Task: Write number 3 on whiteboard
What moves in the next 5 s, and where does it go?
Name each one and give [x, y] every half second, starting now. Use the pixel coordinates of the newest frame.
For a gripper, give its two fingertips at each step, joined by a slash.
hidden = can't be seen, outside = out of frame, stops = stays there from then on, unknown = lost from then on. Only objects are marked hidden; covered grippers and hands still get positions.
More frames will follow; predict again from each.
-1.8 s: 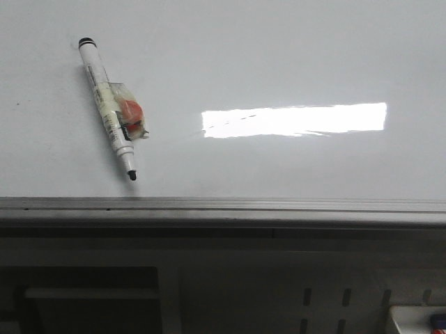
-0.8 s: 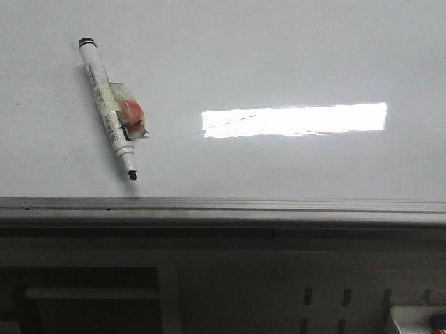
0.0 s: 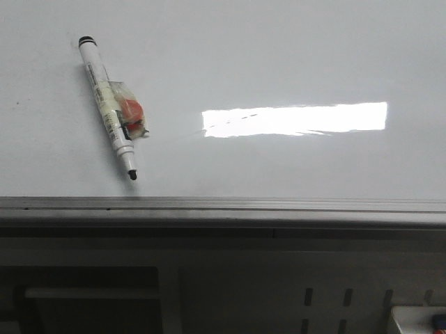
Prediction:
white marker with taped red magnet: [111, 109] [111, 109] [111, 109] [111, 109] [113, 108] [117, 105] [131, 70] hidden hidden hidden hidden
left gripper: outside outside outside outside [141, 129]/[102, 160] [141, 165]/[122, 180] [148, 139]/[131, 150] outside outside outside outside

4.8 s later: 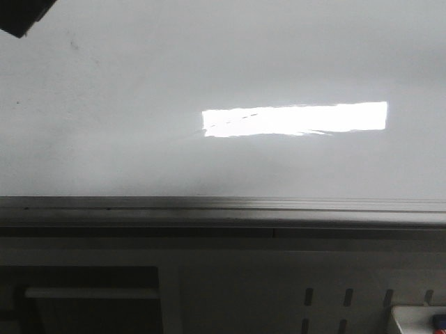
white marker with taped red magnet: hidden hidden hidden [204, 6] [221, 10] [258, 25] [291, 29] [275, 61] [301, 59] [286, 88] hidden
right gripper: outside outside outside outside outside [256, 26]/[277, 29] [274, 25]/[295, 28] [255, 60]/[277, 63] [281, 57]/[303, 61] [265, 87]/[288, 93] outside

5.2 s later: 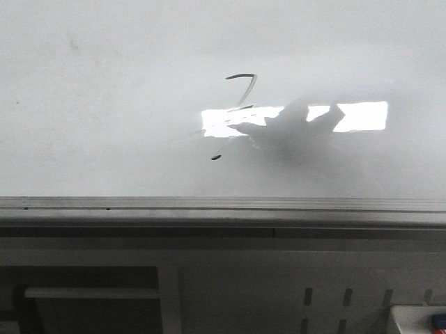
white marker with taped red magnet: hidden hidden hidden hidden hidden hidden hidden [64, 3] [101, 18] [117, 42] [119, 38]
left gripper: outside outside outside outside outside outside outside outside [112, 37]/[88, 46] [129, 72]/[107, 79] [132, 69]/[111, 77]

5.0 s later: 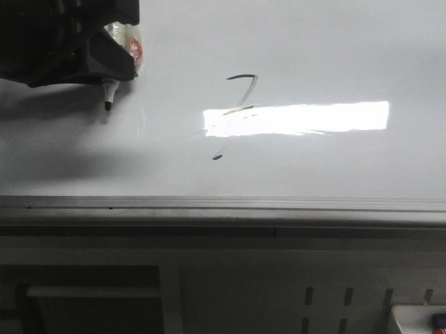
white marker with taped red magnet: [119, 38] [118, 34] [117, 29] [114, 29] [113, 29] [113, 29] [113, 29] [115, 30] [117, 30] [115, 30] [113, 29]
left gripper: [132, 69]/[111, 77] [131, 64]/[110, 72] [130, 59]/[109, 67] [145, 46]/[98, 61] [105, 8]/[66, 14] outside outside outside outside outside outside

